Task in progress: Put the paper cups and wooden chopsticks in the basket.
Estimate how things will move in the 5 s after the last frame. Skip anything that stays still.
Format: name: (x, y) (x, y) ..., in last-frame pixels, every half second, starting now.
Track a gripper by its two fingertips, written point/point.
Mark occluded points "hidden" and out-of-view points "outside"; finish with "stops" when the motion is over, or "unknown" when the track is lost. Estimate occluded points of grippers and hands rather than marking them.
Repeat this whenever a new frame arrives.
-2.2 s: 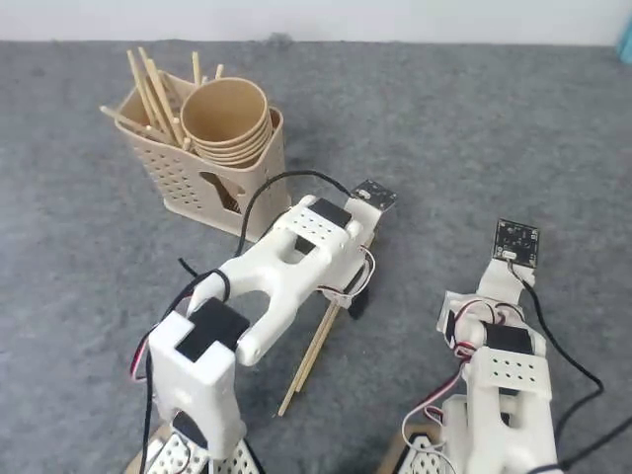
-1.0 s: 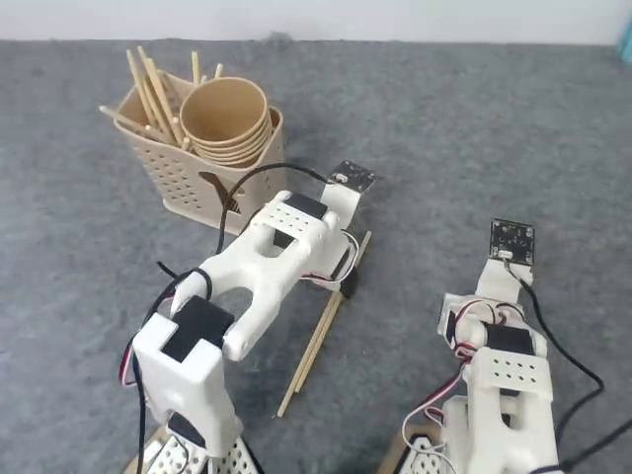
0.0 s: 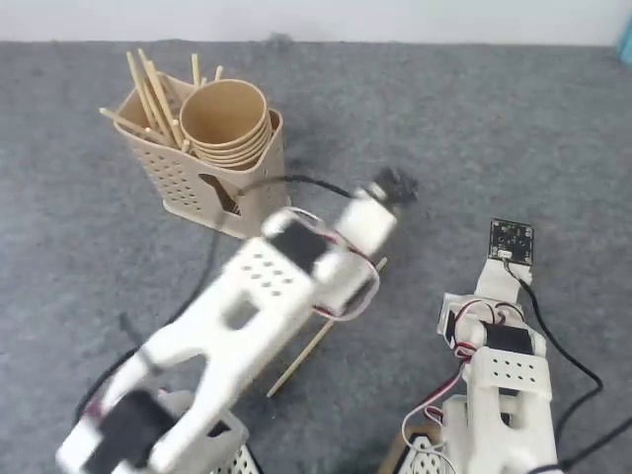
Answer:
wooden chopstick: (299, 321) (220, 217) (111, 96) (114, 75) (139, 104) (154, 120) stops
wooden chopstick: (327, 327) (327, 327) (327, 327) (327, 327) (327, 327) (327, 327) (327, 327) (327, 327) (304, 302) (267, 260) (230, 218)
left gripper: (329, 278)/(336, 283) (220, 164)/(230, 165) (77, 42)/(90, 38) (61, 18)/(89, 14) (52, 49)/(123, 39) (88, 101)/(176, 91) (193, 183)/(255, 185) (298, 265)/(334, 278) (315, 266)/(338, 280) (275, 213)/(292, 220) (234, 160)/(246, 159)
right gripper: (472, 327)/(480, 328) (472, 327)/(480, 328) (472, 327)/(480, 328) (472, 327)/(480, 328) (472, 327)/(480, 328) (477, 327)/(485, 328) (490, 328)/(498, 330) (502, 329)/(510, 331) stops

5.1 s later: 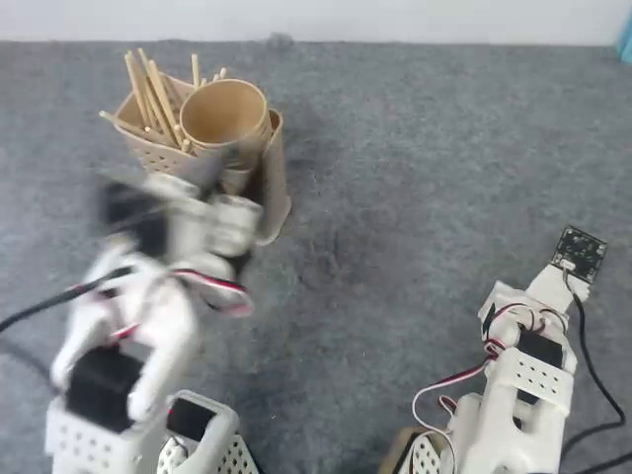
wooden chopstick: (222, 209) (163, 137) (105, 64) (136, 99) (155, 120) stops
left gripper: (226, 149)/(237, 147) (139, 75)/(151, 74) (52, 0)/(64, 0) (78, 36)/(115, 27) (56, 69)/(88, 59) (26, 134)/(29, 130) (85, 221)/(92, 218) (133, 261)/(140, 260) (181, 302)/(188, 302) (191, 310)/(197, 310) (191, 310)/(197, 310)
right gripper: (506, 328)/(513, 331) (505, 326)/(513, 329) (505, 325)/(512, 328) (505, 325)/(512, 328) (505, 325)/(512, 328) (502, 324)/(510, 327) (490, 323)/(498, 325) (468, 325)/(476, 326) (446, 326)/(454, 327) stops

